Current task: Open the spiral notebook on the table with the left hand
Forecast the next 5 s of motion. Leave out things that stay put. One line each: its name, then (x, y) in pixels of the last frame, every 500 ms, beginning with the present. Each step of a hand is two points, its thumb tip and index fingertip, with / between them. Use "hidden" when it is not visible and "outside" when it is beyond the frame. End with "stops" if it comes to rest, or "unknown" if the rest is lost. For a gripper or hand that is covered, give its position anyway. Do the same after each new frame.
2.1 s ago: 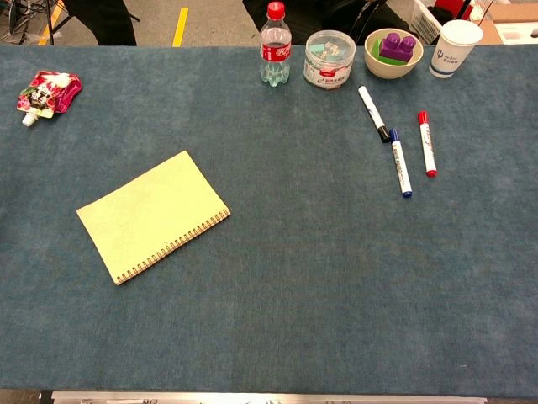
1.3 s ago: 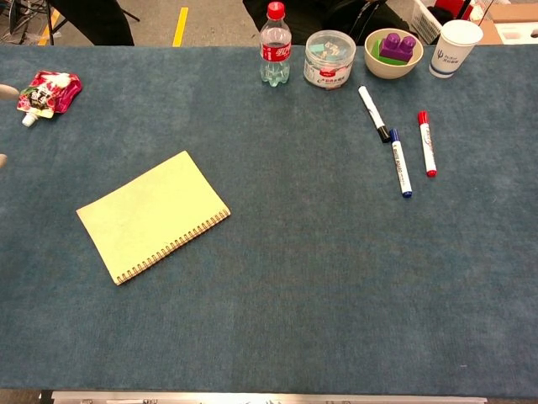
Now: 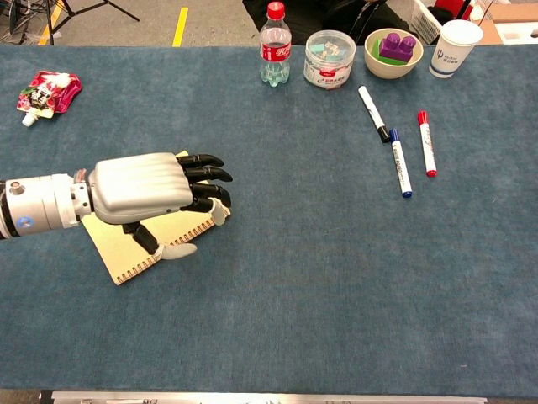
yellow spiral notebook: (152, 215) (152, 215) (152, 215) (142, 213) (126, 206) (120, 204) stops
left robot hand: (195, 247)/(220, 223) (198, 259)/(216, 235) (197, 263)/(214, 237) (190, 237)/(201, 214) (166, 195)/(170, 174) (125, 175)/(151, 150) (89, 182)/(141, 154) (73, 197)/(125, 171) (63, 204)/(115, 177) (70, 211)/(119, 182) (83, 212)/(131, 180)

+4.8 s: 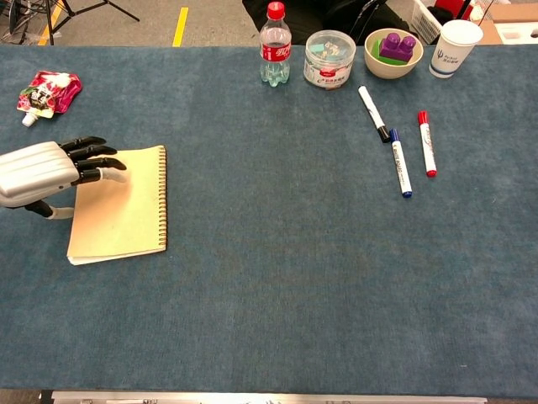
yellow spiral notebook: (120, 204) (121, 203) (125, 200) (122, 196) (100, 193) (90, 194) (105, 204) (126, 206) (137, 207) stops
left robot hand: (79, 212)/(125, 180) (87, 213)/(137, 179) (99, 208)/(147, 183) (105, 199)/(125, 197) (86, 191)/(99, 191) (90, 185)/(100, 188) (135, 189)/(161, 188) (175, 201)/(224, 189) (174, 192)/(227, 176) (127, 189)/(179, 171) (123, 210)/(171, 192)

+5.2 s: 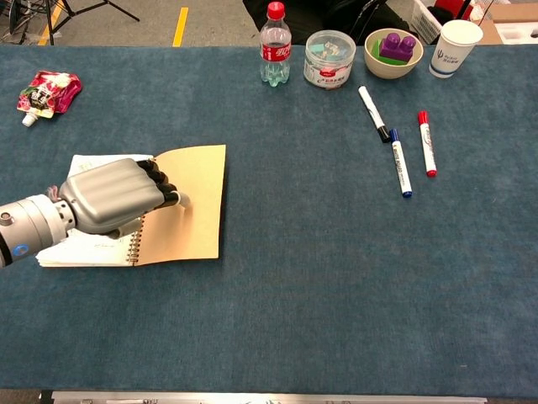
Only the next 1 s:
left robot hand: (140, 223)/(187, 205) (140, 220)/(183, 201) (66, 160)/(104, 111)

